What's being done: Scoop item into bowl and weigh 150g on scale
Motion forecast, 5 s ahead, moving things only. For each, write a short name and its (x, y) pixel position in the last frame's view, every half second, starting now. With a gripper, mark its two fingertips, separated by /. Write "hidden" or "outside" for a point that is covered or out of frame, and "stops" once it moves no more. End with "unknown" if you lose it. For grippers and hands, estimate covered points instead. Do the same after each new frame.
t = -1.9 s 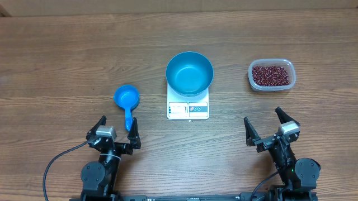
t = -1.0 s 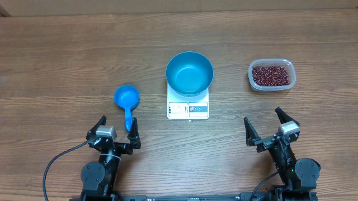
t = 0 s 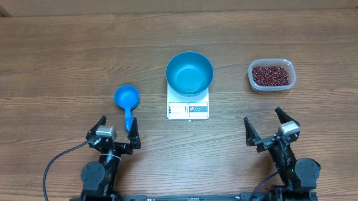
robot's left gripper: (106, 117)/(135, 119) (106, 117)/(135, 119) (106, 117)/(135, 119) (106, 117)/(135, 119) (106, 117)/(135, 119) (94, 119)/(127, 121) (89, 114)/(126, 116) (121, 97)/(121, 97) (114, 117)/(142, 112) (120, 116)/(136, 112) (123, 117)/(138, 114)

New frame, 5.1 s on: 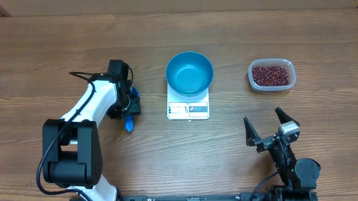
blue measuring scoop: (127, 102) (129, 99) (130, 96) (131, 95) (131, 95) (131, 95) (132, 95) (132, 86) (139, 56) (154, 55) (158, 52)
robot's left gripper: (123, 116)/(138, 113) (125, 110)/(137, 107) (129, 108)/(138, 106) (132, 107)/(138, 105) (132, 107)/(139, 105) (131, 108)/(140, 106) (133, 107)/(137, 106) (133, 98)/(137, 97) (143, 71)/(146, 69) (159, 70)/(160, 68) (161, 67)/(162, 64)
robot's right gripper: (247, 118)/(276, 109) (247, 118)/(276, 109) (247, 118)/(276, 109) (247, 118)/(276, 109) (247, 118)/(276, 109) (247, 118)/(276, 109) (247, 118)/(276, 109) (247, 118)/(276, 109) (247, 118)/(276, 109) (245, 119)/(274, 106) (255, 114)/(284, 103)

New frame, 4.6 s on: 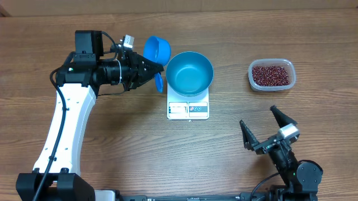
blue measuring scoop: (157, 55) (159, 51) (171, 52) (185, 54) (183, 52) (183, 52) (193, 52) (203, 52) (224, 53) (276, 59) (292, 63)
robot's left gripper: (160, 70)/(161, 68) (161, 66)/(162, 63) (179, 64)/(180, 61) (191, 65)/(192, 61) (190, 63)/(191, 59) (189, 62)/(190, 59) (188, 62)/(189, 58) (186, 67)/(191, 51) (174, 63)/(195, 58) (157, 70)/(182, 69) (143, 54)/(170, 55)
robot's right gripper: (243, 121)/(271, 107) (257, 107)/(287, 97) (241, 84)/(252, 83) (196, 82)/(212, 82) (187, 69)/(199, 70) (186, 69)/(193, 71) (188, 65)/(190, 65) (190, 66)/(190, 66) (237, 56)/(237, 56) (279, 65)/(279, 65) (297, 70)/(297, 70)

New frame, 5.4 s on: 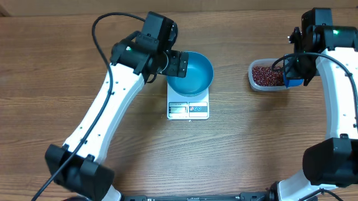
blue measuring scoop: (294, 73) (290, 73) (284, 74) (283, 73) (282, 73) (281, 73) (280, 73) (280, 72) (282, 69) (284, 66) (285, 63)
robot's left gripper: (157, 61)/(185, 65) (159, 65)/(186, 69) (165, 64)/(191, 68) (165, 64)/(193, 69) (165, 63)/(193, 69) (165, 63)/(193, 68) (165, 63)/(193, 68) (165, 63)/(193, 68) (166, 62)/(193, 68) (165, 60)/(192, 67) (184, 71)/(184, 71)
robot's right gripper: (294, 75)/(294, 75) (291, 73)/(291, 73) (282, 78)/(282, 78) (275, 71)/(298, 71) (281, 74)/(307, 77) (274, 81)/(287, 83) (274, 79)/(281, 79) (277, 78)/(278, 78) (280, 75)/(280, 75) (284, 70)/(284, 70) (283, 68)/(283, 68)

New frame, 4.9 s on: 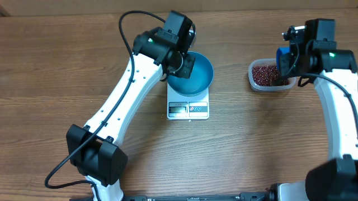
blue measuring scoop: (286, 61) (281, 68) stops
teal round bowl: (190, 74) (190, 74) (190, 74) (190, 74) (190, 74) (190, 74) (191, 71) (193, 70) stops
robot's left gripper: (183, 68)/(183, 68) (193, 96)/(193, 96) (195, 106)/(195, 106) (194, 107)/(194, 107) (193, 108)/(193, 108) (195, 104)/(195, 104) (193, 107)/(193, 107) stops

